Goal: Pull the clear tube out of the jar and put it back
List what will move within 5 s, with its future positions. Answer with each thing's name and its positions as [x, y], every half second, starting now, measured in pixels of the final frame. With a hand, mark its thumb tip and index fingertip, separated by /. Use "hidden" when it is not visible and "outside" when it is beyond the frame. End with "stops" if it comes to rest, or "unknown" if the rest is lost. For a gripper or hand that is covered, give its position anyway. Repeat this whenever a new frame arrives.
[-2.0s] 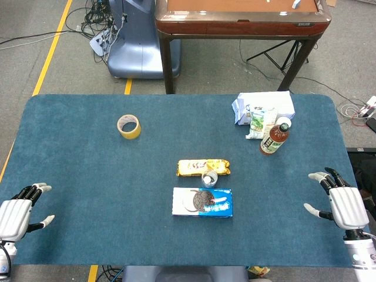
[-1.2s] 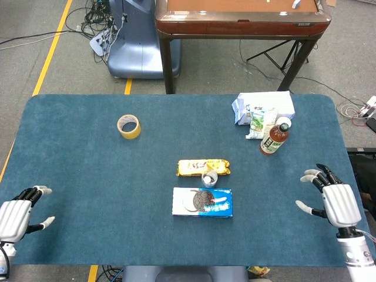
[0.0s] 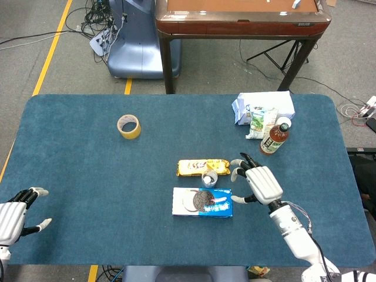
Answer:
clear tube with white cap: [208, 180] [208, 180] [207, 180] [205, 179] [206, 179] [206, 179] [206, 179] [206, 179] [207, 179] [209, 178] [216, 177]
right robot hand: [231, 197]/[232, 180] [216, 199]/[217, 182] [210, 198]/[210, 182] [208, 197]/[209, 179] [211, 194]/[210, 178] [219, 187]/[220, 169] [207, 188]/[208, 171] [204, 184]/[205, 172] [203, 181]/[204, 172] [204, 178]/[206, 172] [211, 179]/[213, 171]

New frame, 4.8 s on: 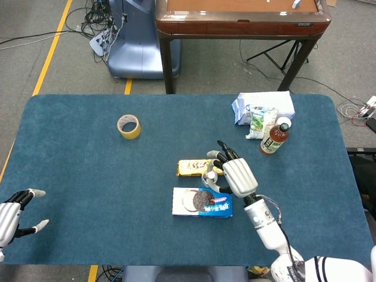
clear tube with white cap: [211, 177] [223, 176] [239, 174] [241, 176] [245, 176] [234, 180] [241, 177] [242, 177] [240, 177] [225, 172] [219, 171]
left robot hand: [49, 220]/[45, 193] [52, 221]/[49, 194] stops
right robot hand: [207, 179]/[208, 172] [218, 179]/[220, 170] [235, 179]/[236, 170] [238, 180]/[239, 171] [241, 180]/[243, 172] [236, 182]/[237, 173] [239, 181]/[240, 172] [240, 180]/[242, 171] [239, 179]/[240, 171] [229, 175]/[230, 167] [221, 174]/[222, 166]

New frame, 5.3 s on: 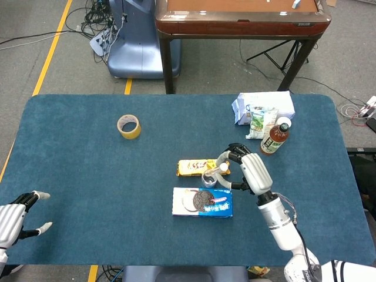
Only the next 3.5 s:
clear tube with white cap: [216, 170] [214, 173] [211, 175] [209, 177] stops
right robot hand: [216, 174]/[217, 165] [214, 175]/[214, 166] [208, 177]/[209, 169] [206, 179]/[207, 170] [204, 189]/[207, 175] [221, 191]/[222, 172] [274, 195]/[278, 175] [308, 204]/[316, 185]

